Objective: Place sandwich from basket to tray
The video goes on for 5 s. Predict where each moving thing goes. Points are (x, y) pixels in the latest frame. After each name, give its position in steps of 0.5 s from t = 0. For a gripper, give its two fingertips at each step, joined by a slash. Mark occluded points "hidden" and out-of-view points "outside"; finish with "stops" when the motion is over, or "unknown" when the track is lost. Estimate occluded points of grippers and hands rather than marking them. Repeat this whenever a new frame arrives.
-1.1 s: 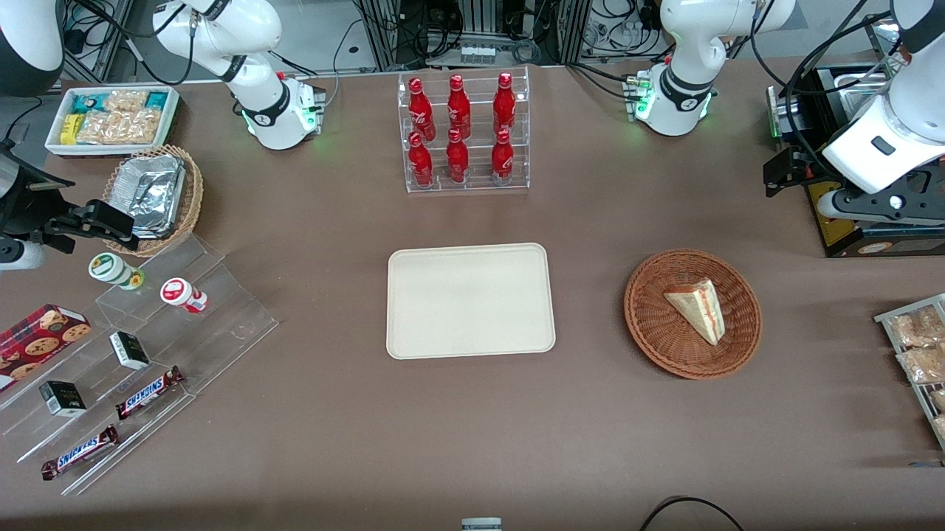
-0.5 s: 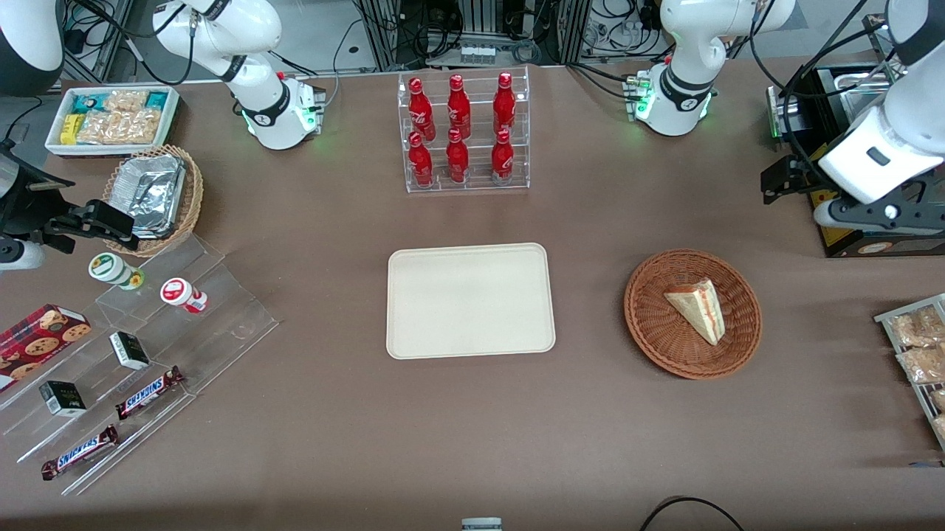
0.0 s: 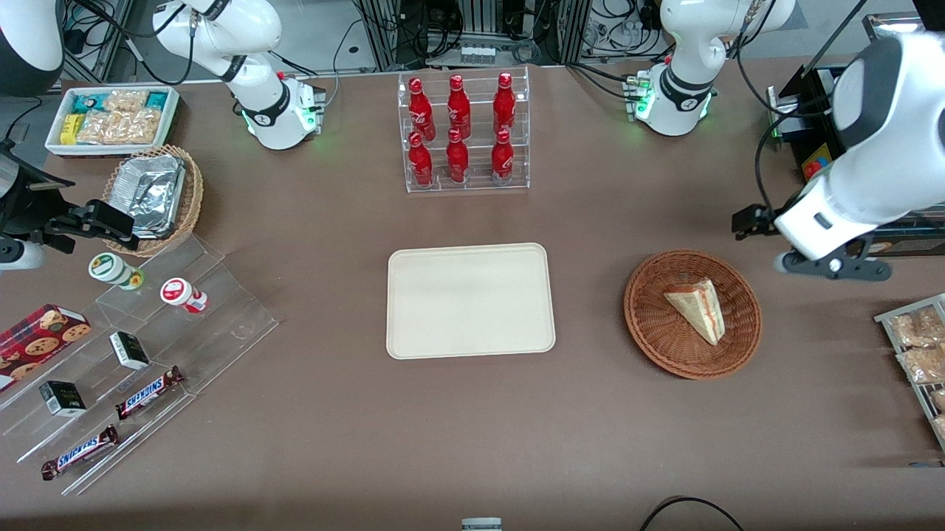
triangular sandwich: (698, 310) (698, 310) (698, 310) (698, 310) (698, 310) (698, 310) (698, 310) (698, 310) (688, 310) (661, 312) (634, 314)
gripper: (740, 235)/(797, 241) (718, 268)/(769, 274) (706, 284)/(754, 286) (707, 288)/(751, 282) (706, 302)/(738, 278) (698, 308)/(726, 282) (693, 311)/(721, 285) (686, 311)/(713, 286) (690, 303)/(703, 291) (694, 292)/(701, 288) (654, 295)/(662, 292)

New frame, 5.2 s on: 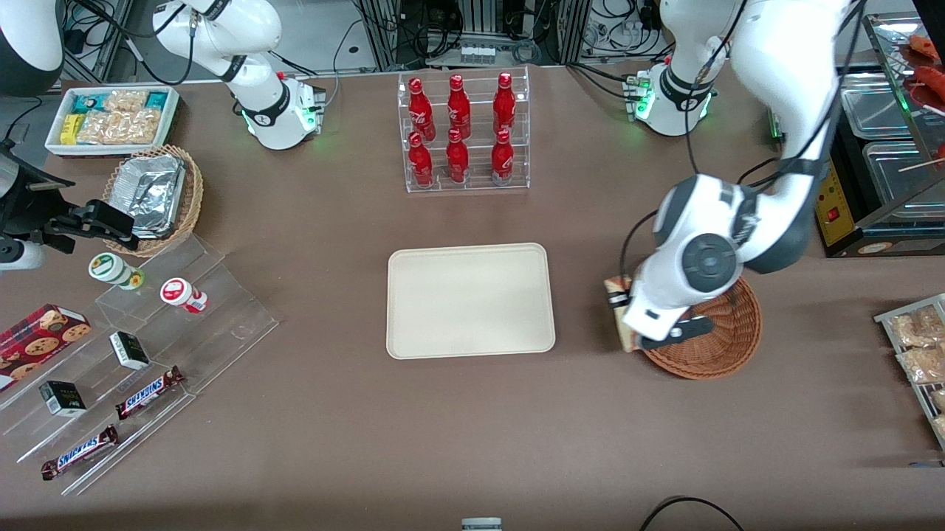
triangular sandwich: (625, 314) (556, 309) (493, 304) (477, 302) stops
gripper: (629, 299)/(637, 296) (553, 294)/(561, 292) (486, 285)/(494, 284) (466, 285)/(474, 283) (467, 287)/(474, 285) (452, 293)/(481, 284) (445, 290)/(485, 278) (467, 294)/(511, 285) (550, 318)/(599, 309) (645, 309)/(697, 308) (714, 277)/(771, 278)

